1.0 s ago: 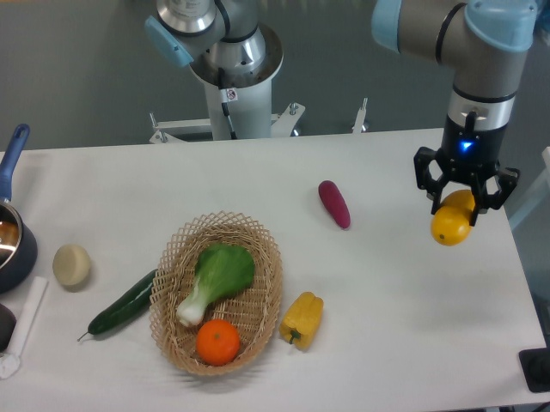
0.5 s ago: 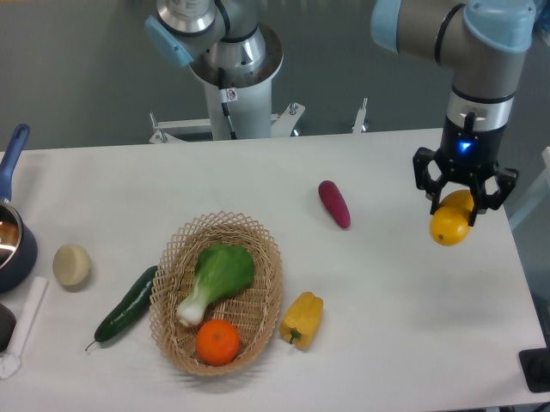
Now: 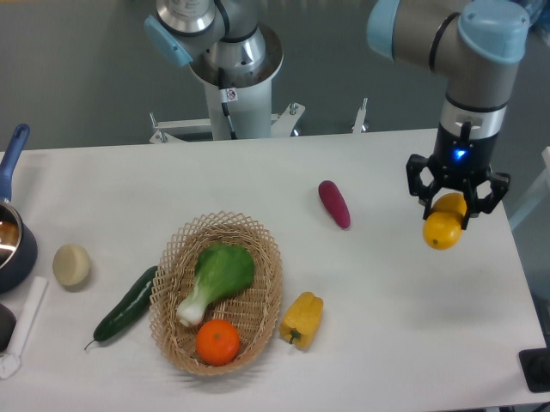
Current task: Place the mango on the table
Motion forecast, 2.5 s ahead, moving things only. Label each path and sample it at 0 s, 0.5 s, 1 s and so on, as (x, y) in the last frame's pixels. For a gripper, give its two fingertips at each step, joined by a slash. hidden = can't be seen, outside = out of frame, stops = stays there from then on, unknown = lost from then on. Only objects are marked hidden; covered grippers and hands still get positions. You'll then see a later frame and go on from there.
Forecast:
yellow mango: (444, 221) (436, 254) (423, 288) (410, 316) (405, 318) (403, 317)
gripper: (459, 221)/(435, 215) (450, 253)/(427, 247) (437, 285)/(415, 282) (425, 312)/(401, 307) (432, 314)/(390, 306) (463, 300)/(409, 288)

